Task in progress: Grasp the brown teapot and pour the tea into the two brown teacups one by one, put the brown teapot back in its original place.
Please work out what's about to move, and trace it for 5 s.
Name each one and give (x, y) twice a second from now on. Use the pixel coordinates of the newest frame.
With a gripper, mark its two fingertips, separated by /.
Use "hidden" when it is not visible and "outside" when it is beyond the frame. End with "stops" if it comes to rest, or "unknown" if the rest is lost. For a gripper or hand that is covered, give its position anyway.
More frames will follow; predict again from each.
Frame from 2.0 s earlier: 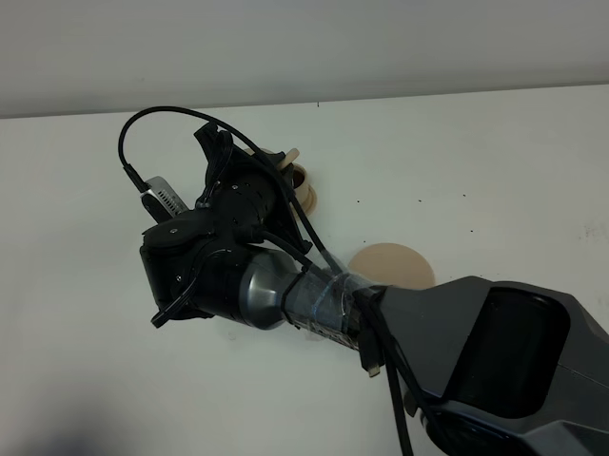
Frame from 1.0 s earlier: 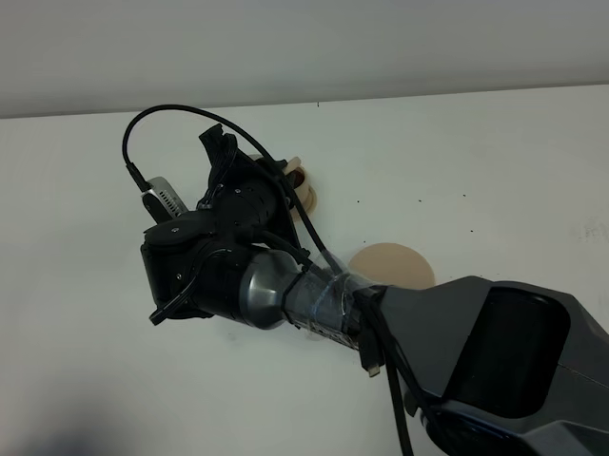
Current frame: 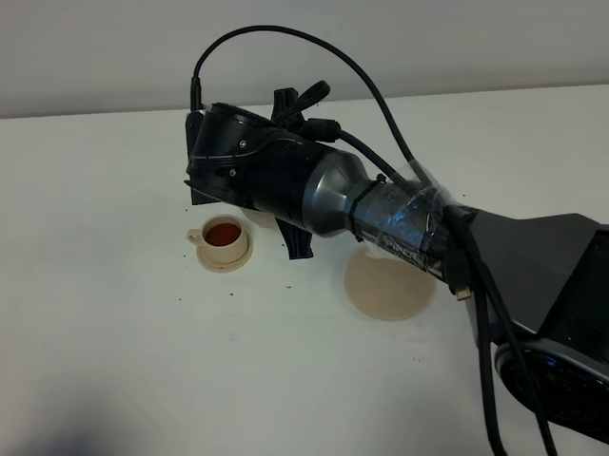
brown teapot: (266, 194) (261, 229) (259, 244) (264, 239) (315, 210) (378, 176) (408, 186) (410, 231) (403, 257) (393, 264) (393, 267)
black robot gripper: (304, 195)/(302, 183) (305, 229)/(306, 218) (304, 242)/(304, 231) (309, 238)/(310, 226) (357, 221)/(361, 210) (415, 201)/(424, 192) (437, 219)/(449, 211) (432, 265)/(446, 260) (415, 293)/(430, 290) (399, 302)/(414, 299) (399, 306)/(414, 303)

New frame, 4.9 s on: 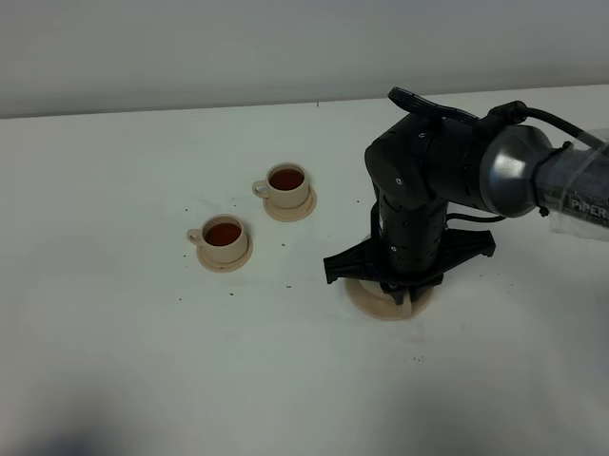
black robot gripper: (399, 305)/(414, 302) (398, 312)/(413, 310) (398, 314)/(413, 312) (390, 316)/(417, 312) (380, 312)/(423, 304) (386, 277)/(429, 265) (452, 220)/(496, 209) outside outside outside outside

